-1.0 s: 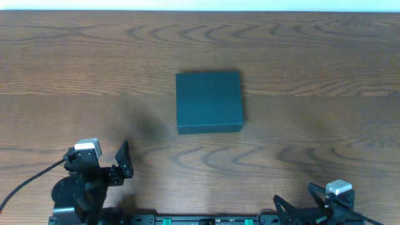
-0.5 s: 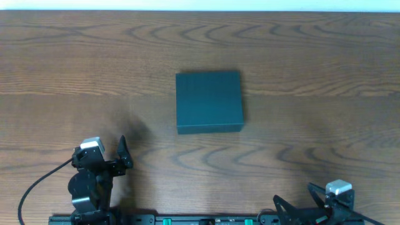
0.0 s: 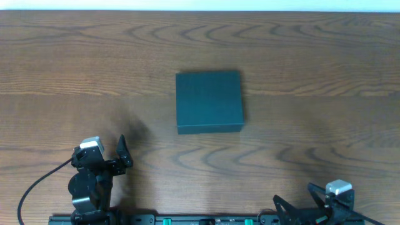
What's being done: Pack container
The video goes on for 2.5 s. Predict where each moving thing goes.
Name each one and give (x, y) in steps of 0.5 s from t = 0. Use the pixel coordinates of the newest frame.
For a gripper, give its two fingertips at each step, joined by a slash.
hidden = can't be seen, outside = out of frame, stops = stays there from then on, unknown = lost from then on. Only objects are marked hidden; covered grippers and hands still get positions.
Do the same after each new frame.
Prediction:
right gripper: (275, 196)/(309, 183) (275, 196)/(309, 183) (281, 174)/(318, 167) (273, 152)/(304, 151) stops

